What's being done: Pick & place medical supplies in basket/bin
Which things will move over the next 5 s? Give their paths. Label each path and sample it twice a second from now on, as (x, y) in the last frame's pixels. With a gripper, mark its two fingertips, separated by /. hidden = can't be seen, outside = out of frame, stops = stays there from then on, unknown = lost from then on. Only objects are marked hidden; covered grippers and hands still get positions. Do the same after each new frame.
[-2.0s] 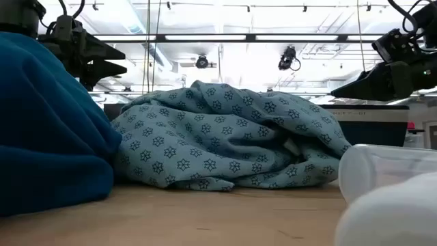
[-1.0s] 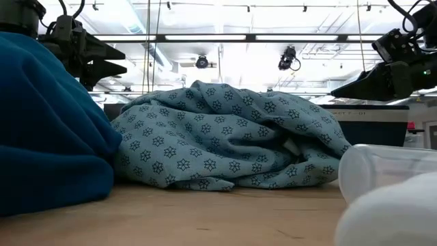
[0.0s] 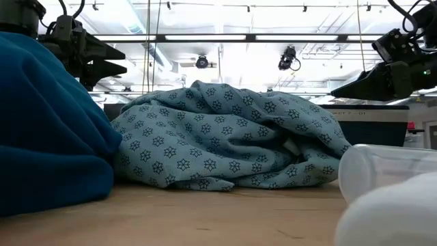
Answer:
robot's left gripper: (127, 71)/(125, 58) (127, 71)/(125, 58) (127, 71)/(125, 58) (127, 71)/(125, 58) (127, 71)/(125, 57) (126, 71)/(122, 58) (126, 72)/(121, 61) (126, 73)/(121, 63) (126, 74)/(120, 65) stops
robot's right gripper: (332, 91)/(329, 91) (332, 91)/(329, 91) (332, 91)/(329, 91) (332, 93)/(329, 90) (332, 98)/(329, 86) (333, 89)/(329, 91) (336, 74)/(329, 88) (332, 74)/(324, 88) (330, 100)/(317, 102) (395, 132)/(366, 130) (418, 160)/(385, 151)

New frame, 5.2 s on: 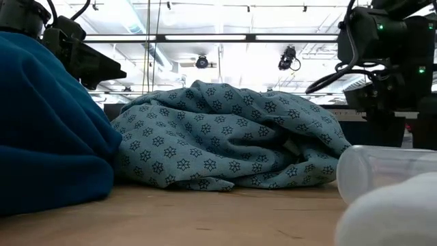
small pink and white container: hidden hidden hidden hidden hidden hidden hidden hidden hidden (228, 51) (194, 25)
robot's left gripper: (126, 75)/(120, 68) (126, 76)/(120, 68) (126, 76)/(120, 68) (126, 73)/(120, 65) (126, 72)/(120, 63) (126, 72)/(120, 63) (126, 72)/(120, 64) (126, 72)/(120, 64) (126, 68)/(119, 58) (122, 32)/(107, 14) (136, 26)/(120, 7)
robot's right gripper: (415, 164)/(384, 153) (385, 158)/(376, 155) (375, 154)/(369, 154) (314, 124)/(314, 124) (341, 134)/(338, 136) (340, 122)/(329, 138) (336, 164)/(332, 171) (325, 159)/(323, 159) (296, 111)/(295, 110) (207, 43)/(210, 46) (183, 22)/(186, 27)

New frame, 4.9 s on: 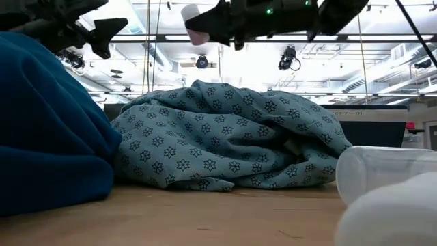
small pink and white container: (195, 25) (190, 26) (189, 27) (190, 28) (189, 28) (189, 28) (189, 28) (187, 32) (184, 37) (168, 57) hidden
robot's left gripper: (130, 22)/(113, 2) (171, 27)/(161, 11) (186, 28)/(176, 12) (199, 29)/(191, 15) (196, 17)/(192, 11) (196, 17)/(192, 11) (196, 16)/(192, 11) (196, 18)/(191, 12) (193, 27)/(189, 22) (176, 50)/(177, 50) (149, 82)/(154, 84)
robot's right gripper: (186, 20)/(189, 26) (181, 24)/(184, 29) (181, 23)/(184, 28) (181, 24)/(184, 28) (181, 23)/(184, 28) (181, 23)/(184, 27) (181, 23)/(184, 28) (179, 34)/(188, 43) (187, 71)/(193, 75) (202, 101)/(208, 99) (204, 103)/(211, 98)

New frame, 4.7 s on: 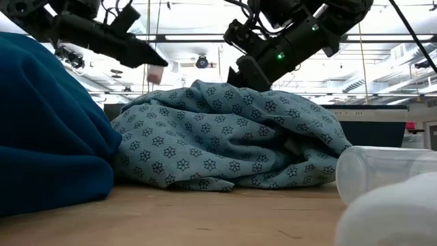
robot's left gripper: (163, 63)/(166, 65) (141, 97)/(147, 99) (135, 125)/(140, 127) (135, 131)/(141, 133) (134, 133)/(140, 134) (132, 134)/(142, 136) (142, 123)/(151, 124) (167, 82)/(165, 75) (172, 53)/(159, 41) (173, 48)/(162, 37) (174, 48)/(162, 37)
robot's right gripper: (205, 104)/(211, 100) (204, 103)/(211, 98) (204, 103)/(210, 98) (204, 102)/(210, 98) (202, 98)/(208, 95) (201, 98)/(208, 95) (198, 87)/(205, 85) (255, 75)/(247, 78) (404, 74)/(354, 100) outside/(364, 95) outside/(419, 127)

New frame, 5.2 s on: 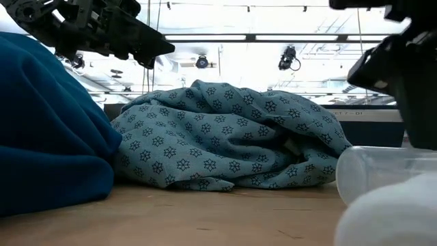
clear plastic container: (393, 178) (397, 175) (370, 121) (344, 67) (272, 31) (198, 23) (220, 12) (218, 24) stops
white gauze roll: (395, 216) (395, 216) (389, 216) (384, 215) (385, 216) stops
robot's left gripper: (174, 48)/(162, 37) (174, 47)/(162, 36) (174, 47)/(162, 36) (174, 47)/(162, 36) (174, 19)/(160, 6) (179, 23)/(167, 11) (190, 20)/(179, 8) (207, 25)/(199, 9) (215, 24)/(208, 9) (221, 23)/(216, 9) (229, 24)/(227, 15)
robot's right gripper: outside/(413, 138) outside/(406, 176) outside/(422, 201) outside/(436, 142) (254, 45)/(254, 44) (189, 26)/(195, 25) (213, 16)/(216, 23) (211, 30)/(214, 35) (211, 29)/(213, 34) (211, 25)/(213, 31) (211, 25)/(214, 30)

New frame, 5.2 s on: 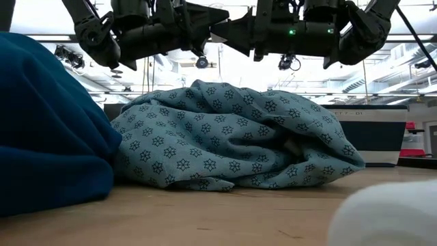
clear plastic container: (218, 23) (217, 27) (216, 30) (207, 58) (196, 80) hidden hidden hidden hidden hidden hidden
robot's left gripper: (229, 22)/(227, 16) (229, 22)/(227, 16) (228, 22)/(225, 16) (216, 58)/(216, 54) (205, 77)/(206, 75) (174, 103)/(178, 104) (147, 120)/(153, 123) (137, 130)/(142, 132) (133, 134)/(139, 137) (135, 130)/(144, 135) (154, 106)/(162, 107)
robot's right gripper: (211, 25)/(214, 31) (211, 29)/(213, 35) (209, 58)/(216, 65) (219, 90)/(223, 92) (270, 124)/(266, 124) (292, 133)/(284, 132) (291, 132)/(283, 132) (291, 133)/(283, 132) (292, 133)/(284, 132) (292, 133)/(284, 132) (278, 124)/(271, 125)

